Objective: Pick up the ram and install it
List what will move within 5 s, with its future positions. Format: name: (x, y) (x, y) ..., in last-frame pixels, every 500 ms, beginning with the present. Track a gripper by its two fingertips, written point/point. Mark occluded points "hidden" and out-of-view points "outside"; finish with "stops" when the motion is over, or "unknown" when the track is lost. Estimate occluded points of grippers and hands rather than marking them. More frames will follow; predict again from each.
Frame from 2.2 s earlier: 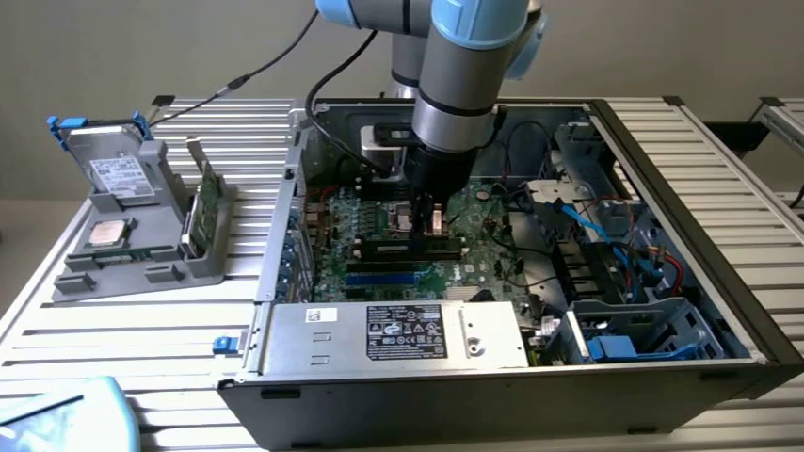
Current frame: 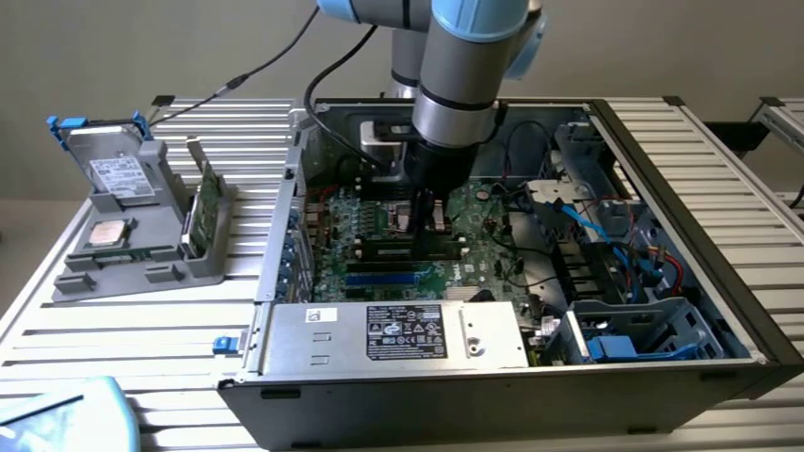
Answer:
gripper: (414, 232)/(418, 253) (414, 229)/(417, 250) (414, 232)/(416, 247) (415, 238)/(415, 241) (415, 239)/(415, 239) (415, 239)/(415, 239) (415, 239)/(415, 239) (418, 239)/(418, 239) (430, 239)/(430, 239) (439, 239)/(439, 239) (439, 239)/(439, 240)

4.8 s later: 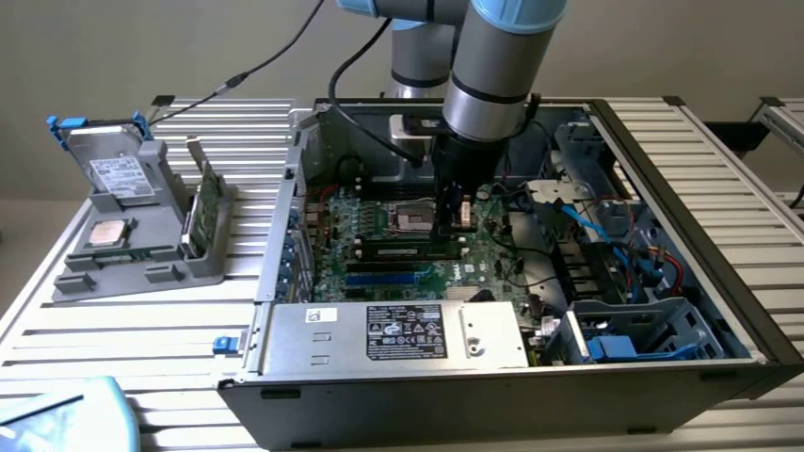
gripper: (439, 239)/(439, 239) (439, 241)/(439, 241) (439, 242)/(439, 242) (439, 243)/(439, 244) (439, 243)/(439, 243) (439, 239)/(439, 239) (435, 238)/(435, 239) (427, 238)/(427, 238) (419, 238)/(419, 238) (411, 238)/(411, 238) (406, 237)/(406, 238)

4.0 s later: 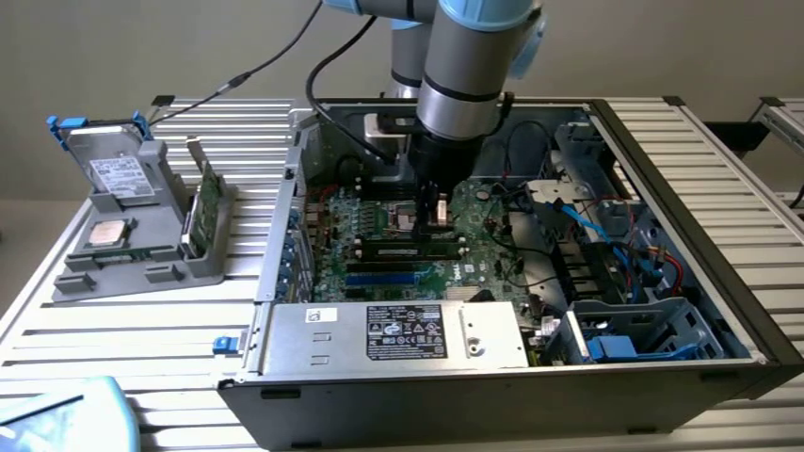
gripper: (419, 238)/(419, 238) (411, 238)/(411, 238) (406, 237)/(406, 238) (405, 238)/(405, 238) (401, 239)/(401, 240) (399, 240)/(399, 240) (398, 241)/(398, 242) (397, 242)/(398, 243) (398, 239)/(398, 240) (402, 236)/(402, 236) (415, 236)/(415, 237)

